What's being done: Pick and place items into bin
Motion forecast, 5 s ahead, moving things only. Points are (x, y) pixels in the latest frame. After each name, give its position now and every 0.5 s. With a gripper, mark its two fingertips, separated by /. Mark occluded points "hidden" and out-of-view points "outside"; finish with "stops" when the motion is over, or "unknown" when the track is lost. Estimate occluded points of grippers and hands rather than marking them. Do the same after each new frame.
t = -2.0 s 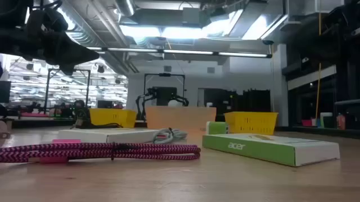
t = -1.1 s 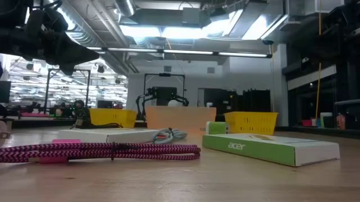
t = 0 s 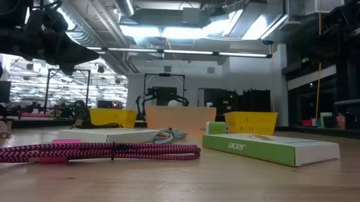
robot's left gripper: (98, 56)/(98, 56) (98, 56)/(98, 56) (98, 56)/(98, 56) (98, 56)/(98, 56) (98, 58)/(98, 58) (92, 53)/(92, 53) (92, 49)/(92, 49) (103, 34)/(103, 34) (95, 61)/(95, 61) (94, 76)/(94, 76) (96, 75)/(97, 74)
robot's right gripper: (293, 46)/(293, 46) (293, 46)/(293, 46) (293, 46)/(293, 46) (293, 46)/(293, 46) (293, 46)/(293, 46) (293, 44)/(293, 44) (290, 40)/(290, 40) (274, 18)/(274, 18) (267, 45)/(267, 45) (262, 60)/(262, 60) (260, 55)/(260, 55)

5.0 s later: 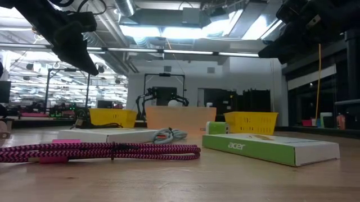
black coiled cable: (97, 126) (97, 126) (97, 126) (95, 126) (94, 126) (94, 126) (93, 125) (100, 106) (104, 72) (104, 46) (103, 31)
robot's left gripper: (96, 75)/(97, 74) (93, 82)/(94, 81) (87, 104)/(89, 106) (86, 115)/(89, 119) (80, 125)/(83, 132) (76, 130)/(78, 136) (76, 131)/(76, 131) (85, 107)/(85, 107) (94, 74)/(94, 74) (101, 40)/(101, 40) (96, 25)/(95, 24)

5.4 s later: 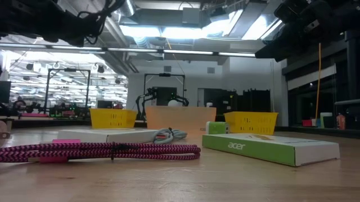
black coiled cable: (102, 19) (112, 28) (111, 32) (118, 44) (121, 58) (117, 76) (115, 92) (114, 101) (114, 108) (113, 118) (113, 121)
robot's left gripper: (97, 26)/(96, 25) (105, 39)/(105, 38) (105, 40)/(105, 40) (112, 49)/(112, 49) (120, 59)/(121, 59) (108, 78)/(109, 78) (107, 92)/(108, 93) (109, 101)/(109, 101) (108, 106)/(109, 106) (108, 105)/(110, 106) (108, 99)/(112, 101)
robot's right gripper: (256, 56)/(256, 56) (256, 56)/(256, 56) (254, 51)/(254, 51) stops

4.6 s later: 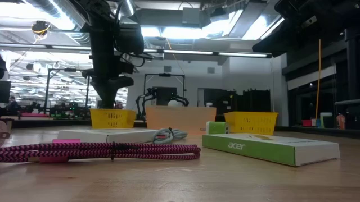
robot's left gripper: (107, 105)/(111, 106) (109, 97)/(113, 99) (121, 88)/(123, 89) (132, 41)/(133, 41) (131, 41)/(131, 41) (119, 43)/(119, 43) (112, 43)/(111, 43) (111, 43)/(111, 43) (97, 65)/(97, 65) (90, 88)/(90, 88) (94, 116)/(94, 116)
robot's right gripper: (253, 49)/(253, 49) (253, 49)/(253, 49) (253, 49)/(253, 49) (253, 49)/(253, 49) (253, 49)/(253, 49) (244, 54)/(244, 54) (226, 52)/(226, 52) (213, 48)/(213, 48) (173, 66)/(173, 66) (158, 80)/(158, 80) (159, 75)/(159, 75)

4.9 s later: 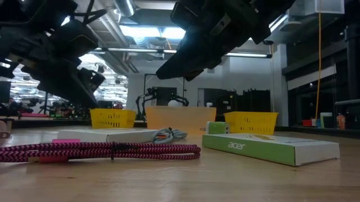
flat white box: (109, 136) (109, 136) (111, 136) (113, 136) (115, 136) (115, 136) (115, 136) (115, 134) (115, 132) (114, 123) (126, 124)
grey coiled cable: (169, 136) (169, 136) (169, 136) (170, 136) (171, 136) (171, 136) (171, 136) (173, 136) (175, 136) (175, 136) (186, 136)
robot's left gripper: (95, 107)/(95, 107) (96, 120)/(96, 120) (96, 127)/(96, 127) (94, 137)/(94, 137) (92, 139)/(92, 139) (92, 140)/(92, 140) (93, 139)/(93, 139) (93, 139)/(93, 139) (95, 139)/(95, 139) (97, 138)/(96, 138) (92, 142)/(92, 142)
robot's right gripper: (159, 75)/(159, 75) (160, 77)/(160, 77) (160, 77)/(160, 77) (161, 79)/(161, 79) (168, 87)/(168, 87) (165, 102)/(165, 102) (155, 111)/(155, 111) (139, 144)/(139, 144) (126, 135)/(126, 135) (121, 122)/(121, 122) (113, 105)/(113, 105)

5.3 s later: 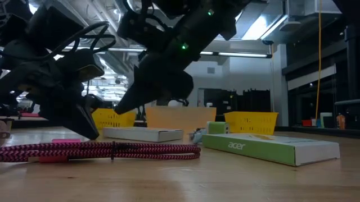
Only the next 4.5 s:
flat white box: (143, 134) (143, 134) (143, 134) (143, 134) (143, 134) (145, 130) (147, 126) (149, 122) (153, 118) (96, 132)
robot's left gripper: (92, 142)/(92, 142) (102, 134)/(102, 134) (110, 122)/(110, 122) (113, 123)/(113, 123) (112, 125)/(112, 125) (103, 135)/(103, 135) (110, 127)/(110, 127) (115, 115)/(115, 115) (125, 103)/(125, 103) (129, 102)/(129, 102)
robot's right gripper: (118, 109)/(118, 109) (133, 95)/(133, 95) (152, 114)/(152, 114) (162, 126)/(162, 126) (162, 133)/(162, 133) (158, 134)/(158, 134) (160, 135)/(160, 135) (157, 134)/(157, 134) (156, 134)/(156, 134) (143, 123)/(143, 123)

